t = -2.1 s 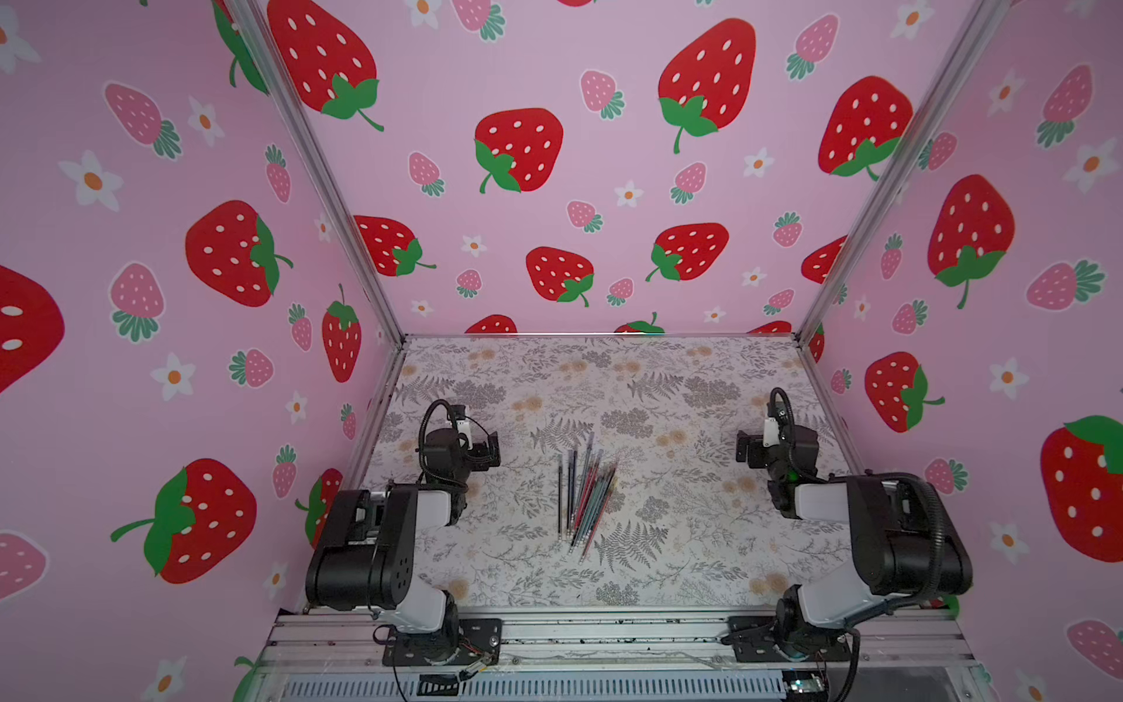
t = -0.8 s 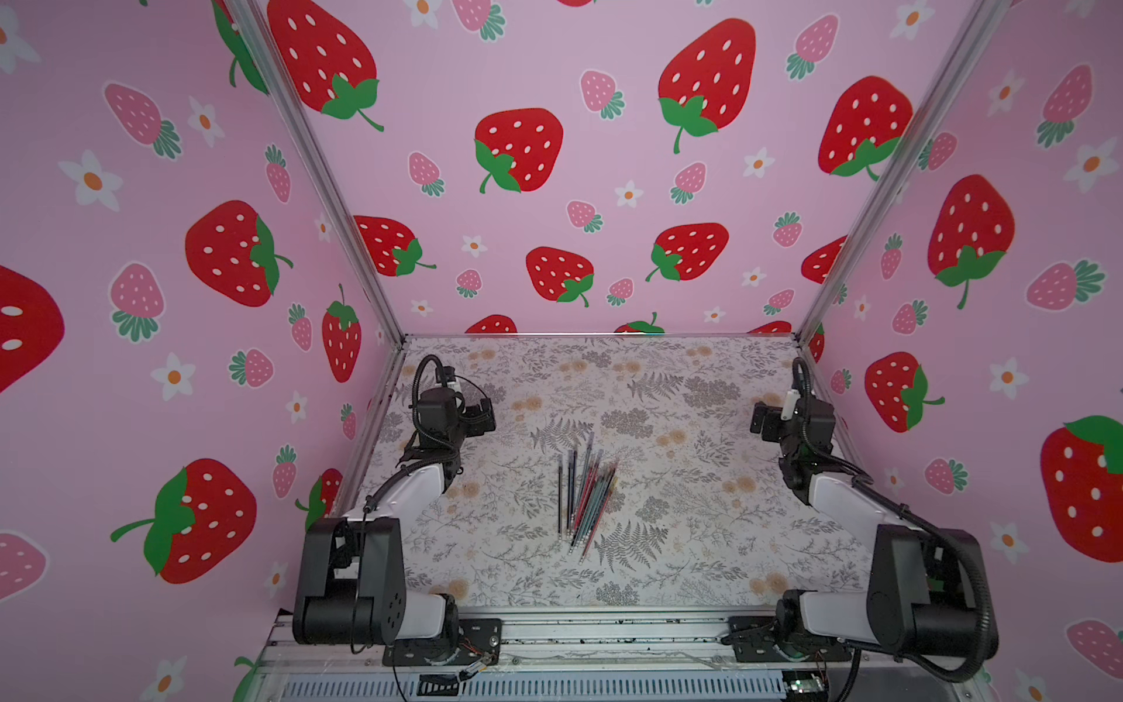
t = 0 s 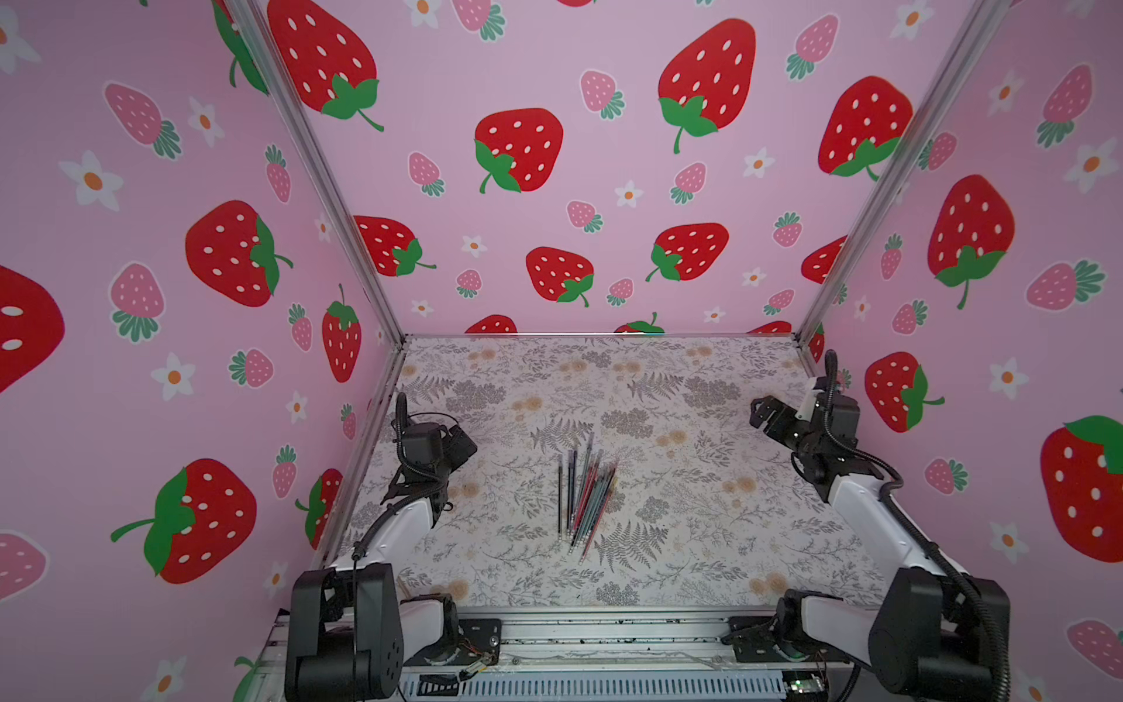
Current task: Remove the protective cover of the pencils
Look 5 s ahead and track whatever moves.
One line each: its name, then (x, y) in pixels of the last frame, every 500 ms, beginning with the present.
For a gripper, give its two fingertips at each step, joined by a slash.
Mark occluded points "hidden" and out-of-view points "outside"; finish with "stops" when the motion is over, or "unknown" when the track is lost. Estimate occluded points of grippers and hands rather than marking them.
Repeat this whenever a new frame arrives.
robot's right gripper: (752, 402)/(786, 423) (687, 405)/(716, 412) (615, 430)/(640, 427) (587, 438)/(605, 434) (573, 445)/(585, 441) (555, 463)/(566, 460) (553, 479)/(564, 476) (553, 487)/(564, 485) (555, 487)/(561, 486) (551, 486)/(554, 486) (546, 488)/(548, 488)

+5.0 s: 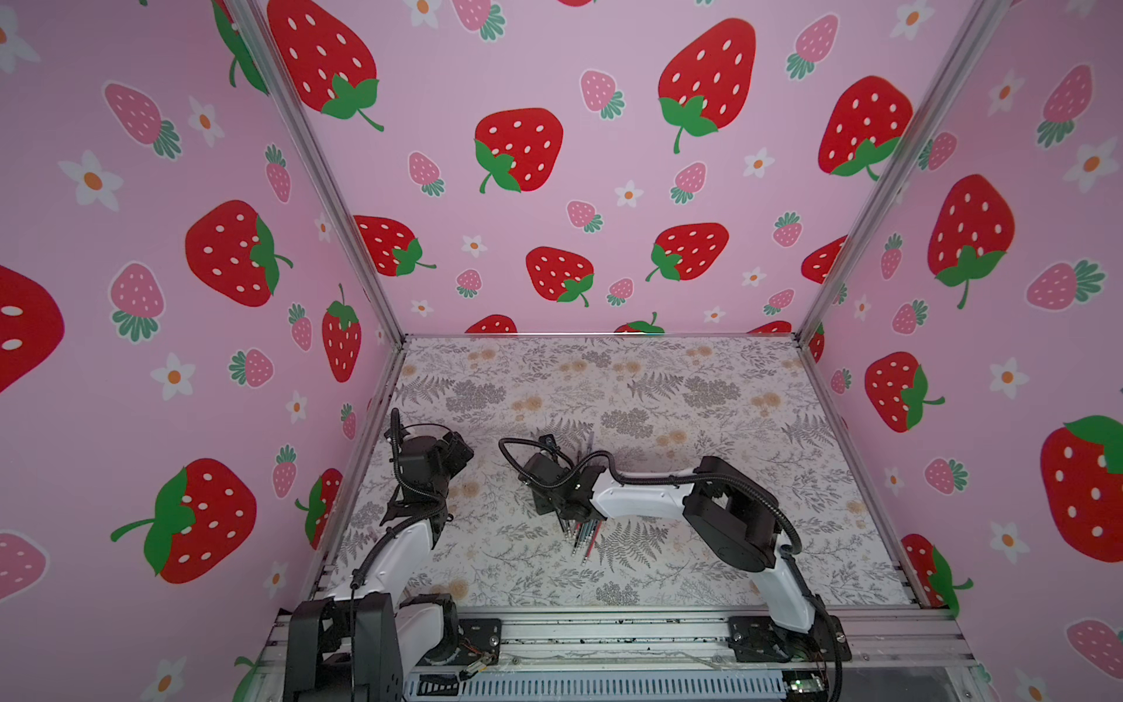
dark pencil: (558, 502) (560, 511) (574, 509) (577, 500) (571, 503) (557, 515) (509, 519) (479, 546) (461, 573) (452, 589) (450, 591)
clear pencil cap: hidden hidden hidden (565, 470) (557, 476) (542, 490) hidden (449, 523) (428, 554) (415, 570) (411, 572)
robot's left gripper: (429, 460)/(457, 435) (448, 457)/(474, 434) (472, 457)/(492, 443) (535, 478)/(555, 473) (548, 473)/(562, 469) (550, 473)/(563, 470) (519, 471)/(539, 465) (435, 489)/(450, 468) (413, 519)/(434, 483) (369, 578)/(388, 528) (390, 571)/(404, 532)
robot's right gripper: (546, 488)/(548, 488) (543, 493)/(545, 493) (568, 493)/(569, 492) (580, 490)/(581, 489) (571, 494)/(573, 493) (564, 493)/(565, 492) (558, 496)/(568, 489) (506, 540)/(525, 518) (500, 560)/(518, 533) (496, 580)/(513, 548) (490, 590)/(507, 557)

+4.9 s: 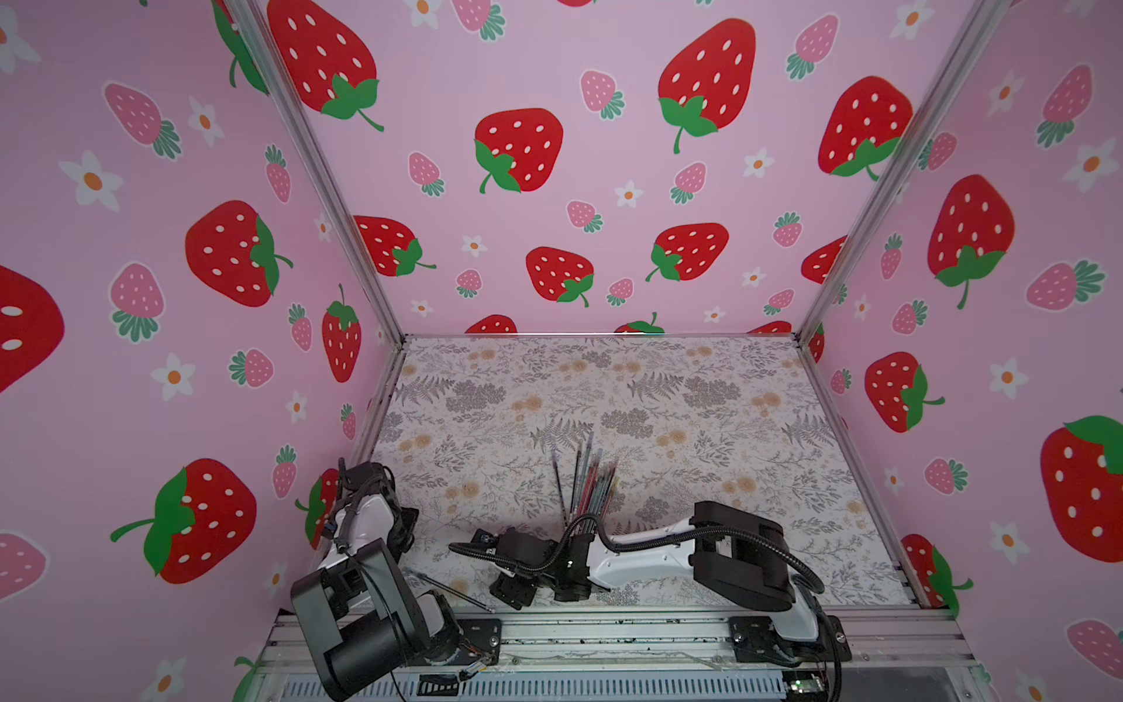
dark pencil: (449, 591) (453, 591) (453, 591) (453, 586) (455, 589) (457, 592) (458, 593) (460, 590) (466, 568) (495, 514) (497, 506)
yellow pencil: hidden hidden hidden (407, 558) (403, 557) (400, 556) (400, 556) (400, 556) (404, 553) (425, 539) (430, 540)
clear pencil cap: (411, 572) (412, 572) (412, 572) (418, 563) hidden hidden hidden hidden (436, 543) (472, 486) (468, 478)
robot's left gripper: (387, 575)/(402, 534) (392, 562)/(403, 535) (395, 547)/(405, 522) (403, 529)/(413, 507) (408, 521)/(418, 500) (411, 516)/(420, 496) (411, 516)/(420, 496) (411, 516)/(420, 496) (416, 516)/(424, 497) (449, 501)/(459, 484) (454, 499)/(465, 480)
robot's right gripper: (490, 589)/(507, 555) (476, 587)/(493, 555) (467, 598)/(483, 568) (488, 584)/(506, 555) (468, 603)/(486, 568) (472, 590)/(489, 562) (474, 606)/(491, 570) (468, 605)/(485, 572) (485, 574)/(493, 563) (515, 540)/(518, 537) (520, 536)/(526, 532)

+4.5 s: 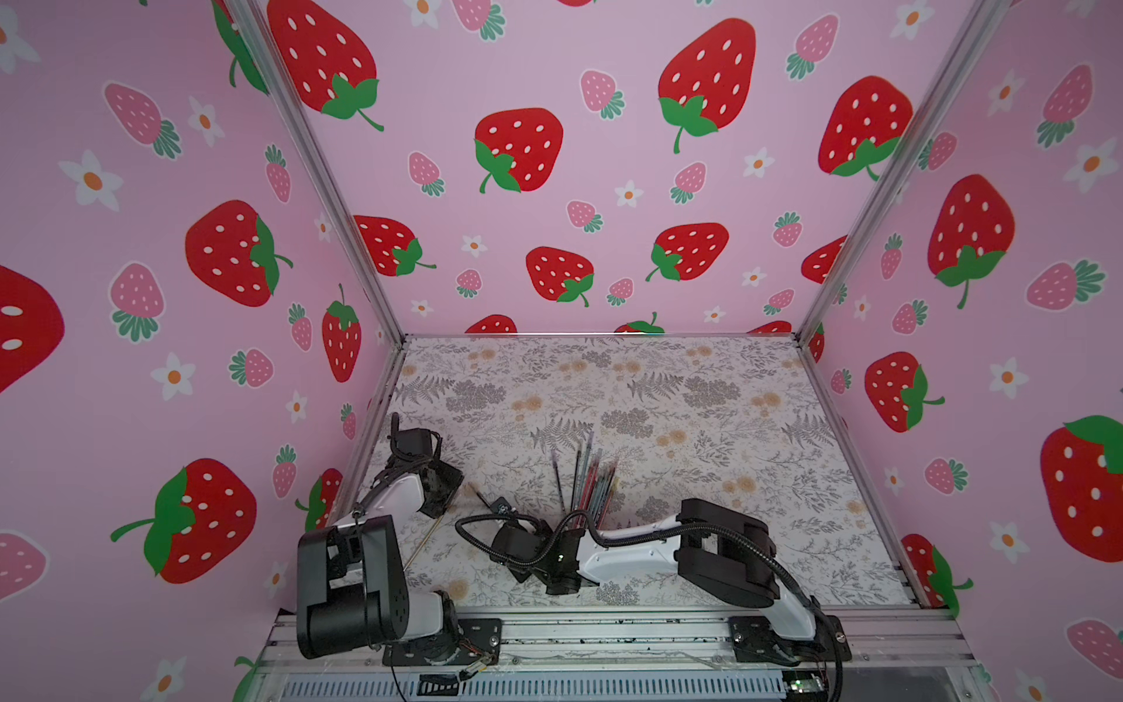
dark pencil: (495, 514) (497, 506) (499, 498) (501, 492) (509, 488) (537, 488) (550, 488) (551, 488) (546, 486) stops
clear pencil cap: (472, 486) (469, 479) (465, 472) (465, 466) (478, 461) (508, 460) (522, 460) (523, 460) (519, 460) stops
robot's left gripper: (448, 502)/(457, 485) (454, 498)/(465, 479) (440, 500)/(459, 470) (432, 494)/(455, 459) (451, 479)/(474, 449) (478, 472)/(497, 449) (516, 472)/(535, 454) (524, 469)/(532, 461) stops
robot's right gripper: (514, 542)/(517, 538) (521, 535)/(524, 533) (509, 521)/(528, 508) (513, 506)/(518, 502) (531, 499)/(533, 497) (546, 490)/(548, 489) (555, 497)/(557, 496) (548, 494)/(550, 493) (536, 497)/(549, 489) (530, 500)/(547, 489) (539, 496)/(541, 494)

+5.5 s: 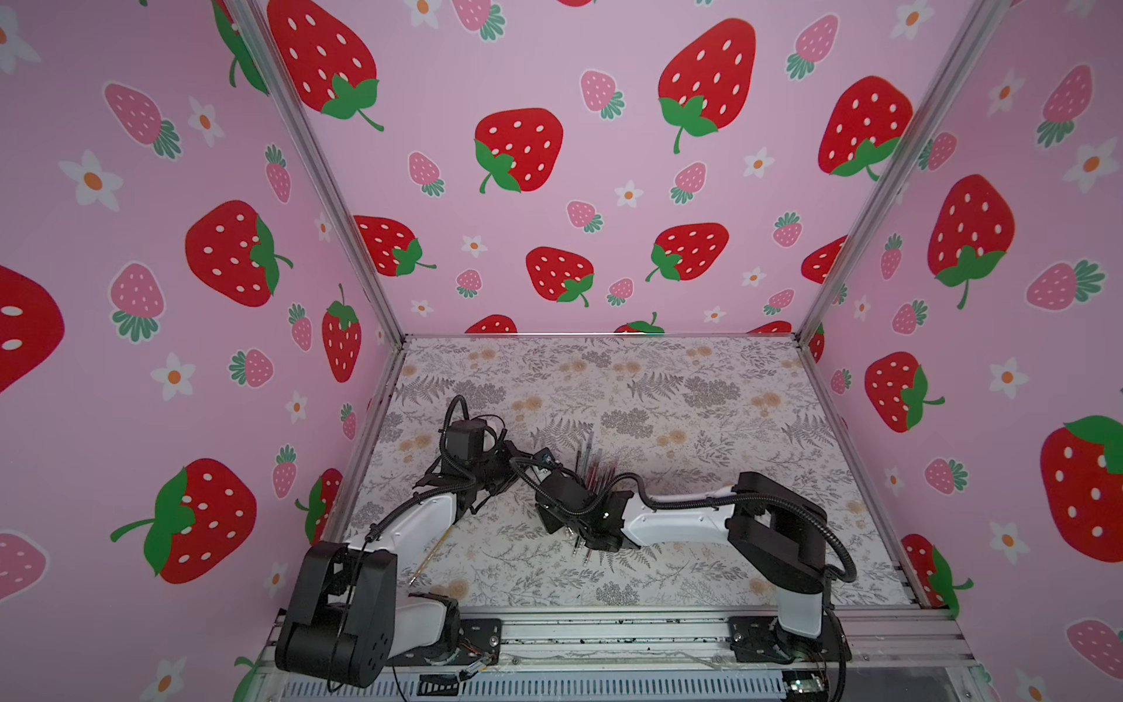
robot's left gripper: (530, 460)/(532, 457) (514, 441)/(515, 438) (504, 435)/(506, 433) (504, 447)/(507, 444) (504, 450)/(507, 448) (501, 451)/(505, 448) (499, 451)/(506, 446) (490, 445)/(502, 435) (454, 492)/(474, 479) (432, 516)/(462, 498) (443, 522)/(472, 509)
robot's right gripper: (541, 496)/(543, 494) (536, 501)/(539, 499) (532, 495)/(535, 494) (542, 494)/(545, 493) (534, 491)/(537, 491) (523, 496)/(531, 494) (519, 498)/(527, 495) (516, 507)/(532, 500) (538, 511)/(557, 500) (547, 520)/(565, 508) (550, 520)/(571, 507)

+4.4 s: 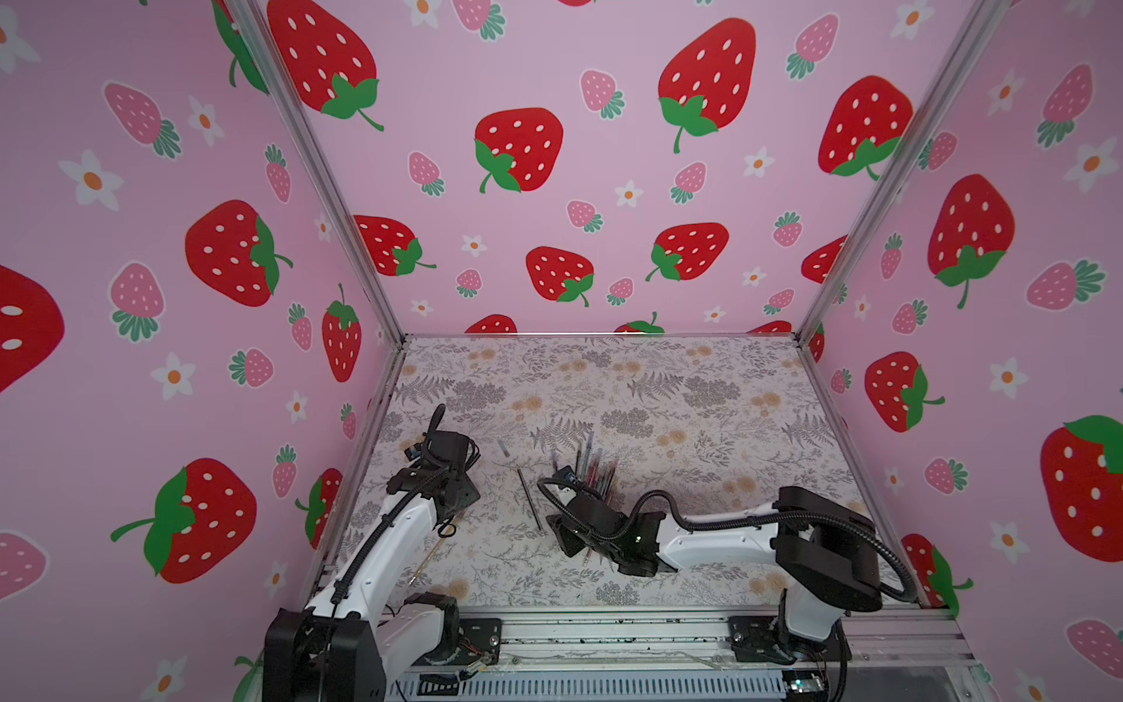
yellow pencil: (432, 551) (432, 548) (432, 545) (446, 542) (466, 541) (477, 545) (484, 547) (496, 539) (504, 524) (504, 516) hidden
robot's left gripper: (431, 514)/(462, 494) (440, 522)/(470, 509) (451, 514)/(469, 508) (456, 507)/(471, 503) (476, 485)/(483, 482) (467, 490)/(495, 479) (478, 513)/(506, 505) (486, 506)/(496, 503) (493, 492)/(497, 490) (492, 487)/(500, 483) (492, 485)/(503, 478)
robot's right gripper: (547, 521)/(565, 508) (549, 519)/(570, 506) (555, 522)/(575, 508) (555, 521)/(576, 508) (553, 519)/(575, 505) (553, 518)/(575, 504) (551, 523)/(572, 508) (550, 524)/(572, 509) (546, 520)/(568, 506) (515, 531)/(535, 515) (508, 537)/(527, 522)

